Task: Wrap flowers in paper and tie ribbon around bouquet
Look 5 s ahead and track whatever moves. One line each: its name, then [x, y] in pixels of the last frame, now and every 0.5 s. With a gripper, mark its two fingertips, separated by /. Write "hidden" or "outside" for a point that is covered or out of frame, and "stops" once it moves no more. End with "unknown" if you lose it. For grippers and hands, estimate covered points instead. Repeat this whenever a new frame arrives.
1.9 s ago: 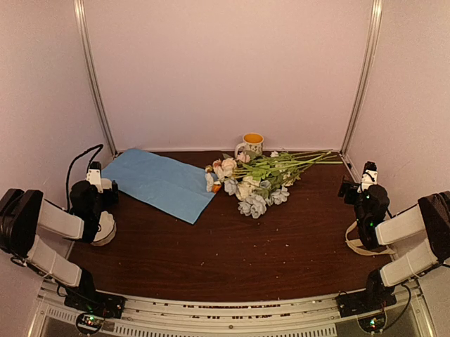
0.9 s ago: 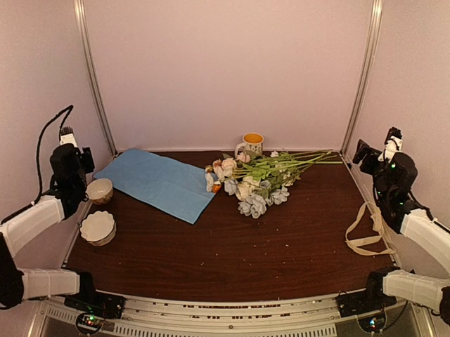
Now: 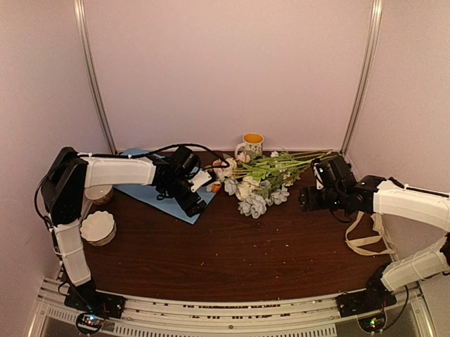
blue wrapping paper: [160, 183] [160, 181] [159, 176] [159, 182] [158, 182] [155, 180] [151, 177] [147, 172] [167, 124] [181, 105] [184, 130]
robot's left gripper: [188, 192]/[202, 212] [192, 195]/[201, 215] [186, 196]/[189, 202] [175, 190]/[175, 190] [184, 196]/[195, 211] [187, 206]/[193, 219] [181, 197]/[186, 207] [168, 193]/[168, 193] [137, 124]/[137, 124] [128, 115]/[128, 116] [141, 130]/[141, 131]
robot's right gripper: [298, 198]/[323, 195] [293, 205]/[318, 196] [290, 206]/[314, 194] [289, 203]/[313, 190] [285, 206]/[310, 191] [283, 211]/[308, 194] [283, 211]/[308, 194] [283, 213]/[307, 195] [267, 186]/[292, 166] [261, 159]/[281, 130] [236, 169]/[254, 137]

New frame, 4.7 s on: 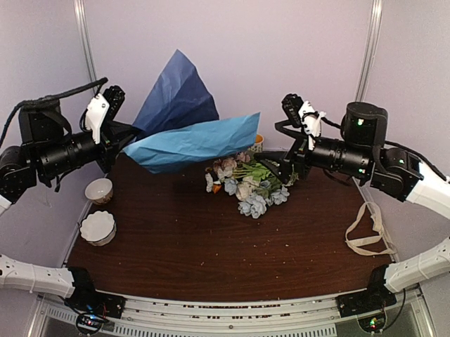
blue wrapping paper: [186, 123] [182, 136] [187, 135] [189, 148] [191, 203] [195, 237] [198, 239] [196, 235] [192, 217] [209, 224] [226, 244]
robot's left gripper: [137, 130]/[138, 130] [138, 132]/[138, 133] [123, 146]/[124, 146] [119, 143]/[120, 143] [120, 199]/[120, 199] [119, 224]/[119, 224] [120, 226]/[121, 226] [120, 226]/[120, 226] [105, 217]/[105, 217] [102, 225]/[115, 223] [101, 222]/[127, 222]
robot's right gripper: [254, 158]/[274, 127] [233, 166]/[248, 136] [234, 154]/[234, 154] [234, 123]/[234, 123] [210, 274]/[206, 244] [259, 206]/[281, 197] [281, 199]/[302, 207] [273, 207]/[274, 208] [269, 161]/[269, 161] [304, 189]/[304, 189] [311, 216]/[311, 216]

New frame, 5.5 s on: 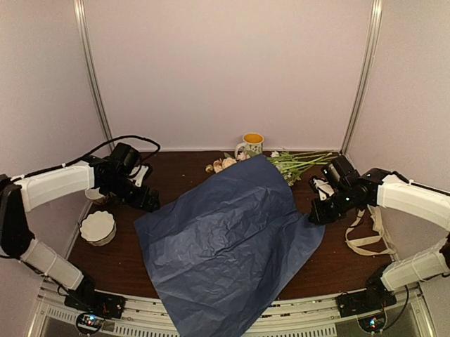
blue wrapping paper: [226, 244] [225, 245] [224, 246] [221, 245] [217, 245] [213, 243] [210, 242] [210, 242] [210, 242] [210, 239] [210, 238]
white flower stem: [276, 166] [276, 166] [276, 166] [276, 166] [276, 166] [276, 166] [276, 166] [276, 166] [276, 166] [271, 149] [275, 109]
orange flower stem: [264, 171] [264, 171] [264, 171] [264, 171] [264, 171] [264, 171] [264, 171] [264, 171] [264, 171] [271, 166] [272, 165]
robot's left gripper: [136, 202]/[159, 207] [172, 185]/[184, 187] [186, 196]/[192, 197] [190, 206]/[190, 206] [168, 191]/[169, 191] [149, 193]/[149, 193] stops
robot's right gripper: [310, 219]/[310, 219] [307, 222]/[308, 222] [305, 221]/[305, 221] [305, 219]/[305, 219] [298, 215]/[298, 215] [305, 168]/[320, 165] [287, 167]/[293, 156] [285, 169]/[287, 161] [285, 169]/[285, 163] [286, 162]/[287, 161] [312, 121]/[312, 121]

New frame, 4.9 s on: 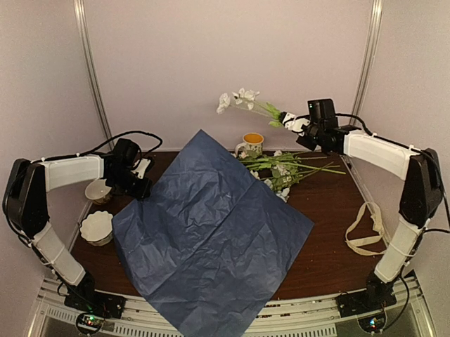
blue wrapping paper: [210, 236] [210, 242] [210, 243] [207, 244] [201, 246] stops
white flower stem: [271, 117] [285, 86] [208, 192] [201, 218] [193, 218] stops
pale blue flower stem: [269, 188] [269, 188] [269, 188] [269, 188] [269, 188] [269, 188] [269, 188] [276, 180] [286, 166] [295, 169] [305, 173]
orange flower stem: [272, 164] [272, 166] hidden hidden [272, 166] [272, 166] [273, 166] [277, 168] [282, 172] [285, 179] [287, 186]
pink flower stem: [266, 180] [266, 180] hidden hidden [269, 176] [269, 176] [269, 176] [273, 172] [278, 166] [282, 170] [286, 174]
peach rose stem: [250, 162] [250, 162] hidden hidden [250, 162] [250, 162] [250, 162] [255, 163] [264, 167] [267, 170] [271, 173]
lilac hydrangea stem: [289, 174] [289, 174] [289, 174] [289, 174] [289, 174] [289, 174] [289, 175] [298, 180] [311, 191] [313, 198] [315, 206]
robot's left gripper: [148, 195]/[149, 195] [148, 194]/[148, 194] [150, 194]/[150, 194] [148, 194]/[148, 194] [139, 196]/[139, 196] stops
robot's right gripper: [303, 130]/[304, 129] [288, 108]/[289, 108] [207, 202]/[208, 202] [215, 179]/[226, 179] [300, 146]/[310, 142] [307, 186]/[309, 172] [299, 177]/[299, 173] [312, 168]/[312, 166] [323, 180]/[324, 176] [327, 195]/[329, 193] [324, 202]/[329, 199]

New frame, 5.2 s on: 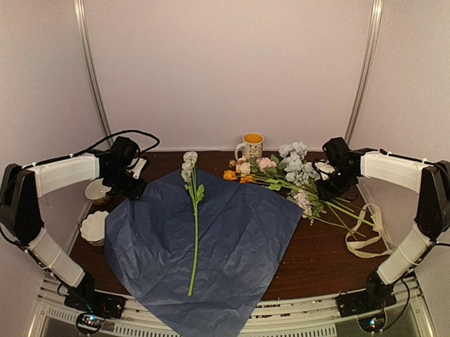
pale blue flower stem: [309, 174] [308, 174] [307, 173] [316, 159] [345, 110] [294, 111] [197, 160] [187, 193] [194, 197] stops
orange flower stem: [288, 190] [288, 190] [288, 189] [294, 182] [292, 188] [290, 192] [290, 192] [290, 192] [290, 192] [290, 192] [294, 190]
robot's left gripper: [140, 194]/[140, 194] [140, 194]/[140, 194] [140, 194]/[140, 194] [140, 194]/[140, 194] [141, 194]/[141, 194] [141, 194]/[141, 194] [142, 194]/[143, 194] [143, 194]/[144, 194] [143, 195]/[145, 196] [128, 171]/[149, 178] [127, 166]/[147, 174]
robot's right gripper: [320, 197]/[325, 195] [313, 181]/[320, 179] [307, 181]/[312, 180] [317, 168]/[317, 168] [355, 108]/[355, 108] [319, 97]/[319, 97] [184, 168]/[184, 168] [179, 167]/[190, 172] [291, 165]/[303, 161] [328, 211]/[338, 203] [334, 209]/[336, 207]

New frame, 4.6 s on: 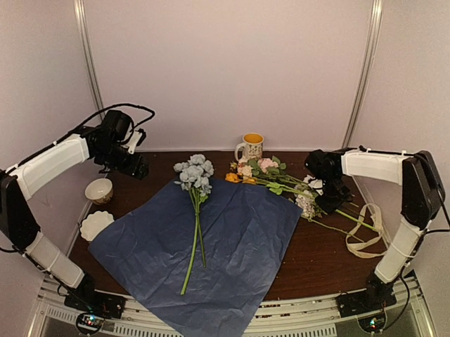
orange flower stem: [290, 192] [296, 189] [299, 145] [218, 134] [194, 158] [183, 188] [174, 213] stops
pink flower stem: [290, 176] [290, 176] [290, 176] [290, 176] [290, 176] [290, 176] [290, 176] [290, 176] [294, 175] [311, 152] [273, 133]
robot's right gripper: [329, 212]/[337, 204] [336, 206]/[337, 205] [345, 180]/[345, 179] [227, 176]/[227, 176] [187, 217]/[187, 217] [187, 215]/[198, 218] [264, 150]/[277, 150] [338, 191]/[349, 187] [337, 202]/[342, 200] [347, 189]/[348, 188] [295, 173]/[295, 173]

